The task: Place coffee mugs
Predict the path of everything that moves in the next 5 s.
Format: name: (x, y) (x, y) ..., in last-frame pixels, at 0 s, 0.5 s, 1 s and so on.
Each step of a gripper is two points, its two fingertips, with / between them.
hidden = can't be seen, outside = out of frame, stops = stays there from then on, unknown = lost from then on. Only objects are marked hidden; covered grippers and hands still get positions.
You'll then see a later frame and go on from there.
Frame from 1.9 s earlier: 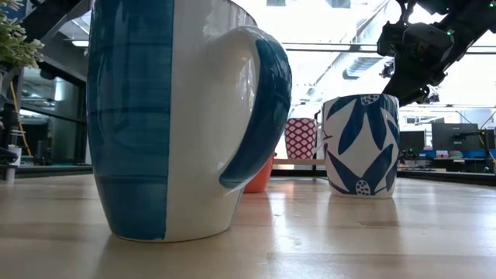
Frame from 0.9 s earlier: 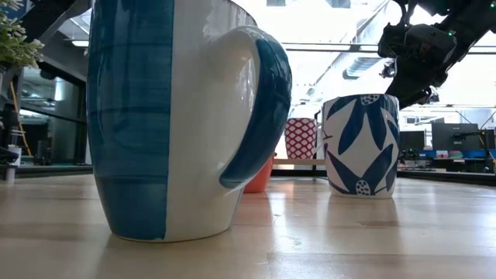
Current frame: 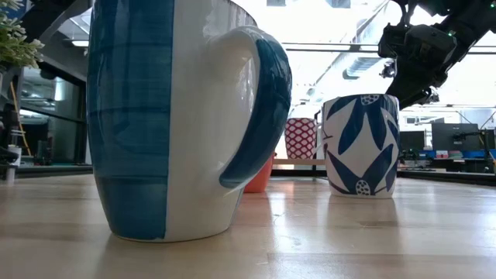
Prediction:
white mug with blue leaf pattern: (360, 146) (360, 146) (360, 146) (360, 146) (360, 146) (360, 146) (360, 146) (362, 146) (342, 76) hidden hidden
robot's left gripper: (211, 116)/(212, 115) (226, 53)/(224, 43) (168, 46)/(161, 38) (143, 65)/(139, 59) (131, 88)/(128, 85) (124, 95)/(120, 93) (120, 90)/(117, 88) (122, 86)/(119, 83) stops
robot's right gripper: (380, 111)/(380, 115) (385, 110)/(383, 115) (364, 81)/(361, 88) (361, 72)/(356, 78) (360, 94)/(356, 101) (360, 111)/(356, 116) (356, 128)/(353, 132) (352, 143)/(352, 143) (335, 77)/(335, 77) (278, 48)/(278, 48) (247, 97)/(247, 97)

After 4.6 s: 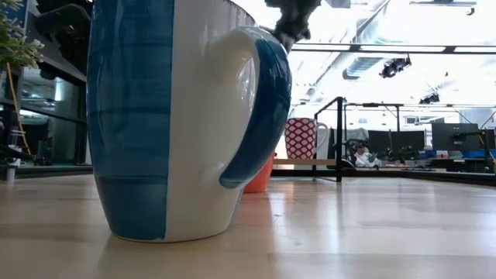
robot's right gripper: (269, 57)/(269, 57) (244, 104)/(244, 104) (255, 128)/(255, 128) (262, 130)/(262, 130) (260, 131)/(262, 131) (261, 125)/(263, 125) (270, 102)/(272, 103) (277, 105)/(278, 106) (278, 115)/(278, 115) (279, 120)/(279, 120) (267, 128)/(267, 128)

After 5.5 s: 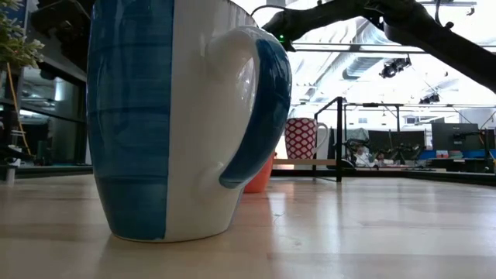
robot's left gripper: (124, 83)/(120, 80) (124, 83)/(120, 80) (124, 83)/(120, 80) (124, 83)/(120, 80) (124, 83)/(120, 80) (124, 83)/(121, 80) (136, 76)/(133, 72) (233, 43)/(235, 37) (250, 86)/(249, 82) (250, 108)/(249, 105) (253, 98)/(252, 95)
robot's right gripper: (253, 126)/(253, 126) (252, 125)/(252, 125) (246, 123)/(246, 123) (241, 121)/(242, 121) (251, 106)/(251, 106) (272, 71)/(272, 71) (330, 40)/(330, 40) (348, 58)/(348, 58) (360, 77)/(360, 78) stops

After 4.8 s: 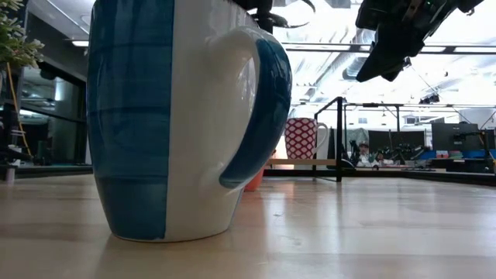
robot's left gripper: (250, 107)/(249, 104) (255, 94)/(255, 91) (249, 100)/(248, 94) (246, 107)/(244, 101) (252, 130)/(250, 126) (253, 132)/(251, 130) (250, 108)/(250, 108) (236, 84)/(237, 84) (207, 100)/(207, 100) (191, 114)/(191, 114) (187, 119)/(187, 119)

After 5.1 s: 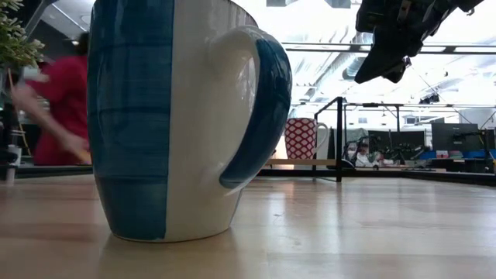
robot's left gripper: (186, 119)/(186, 119) (178, 123)/(179, 123) (181, 116)/(182, 116) (183, 103)/(184, 103) (201, 5)/(200, 0) outside outside outside outside stops
robot's right gripper: (358, 80)/(358, 80) (359, 80)/(359, 80) (359, 80)/(359, 80) (359, 80)/(359, 80) (370, 57)/(370, 57) (389, 30)/(389, 31) outside outside outside outside outside

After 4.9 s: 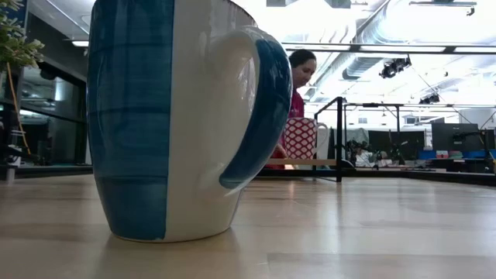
solid red mug with white handle: hidden hidden hidden hidden hidden (348, 31) (310, 46) (290, 66) (295, 93) (301, 120) (305, 129)
robot's left gripper: outside outside outside outside outside (173, 54)/(170, 52) (171, 51)/(169, 49) (153, 61)/(151, 59) (162, 55)/(160, 53) stops
robot's right gripper: outside outside outside outside (442, 53)/(442, 53) (329, 37)/(329, 37) (293, 57)/(293, 57) (284, 73)/(284, 73) (290, 100)/(290, 100) (300, 125)/(300, 125) (307, 132)/(307, 132)

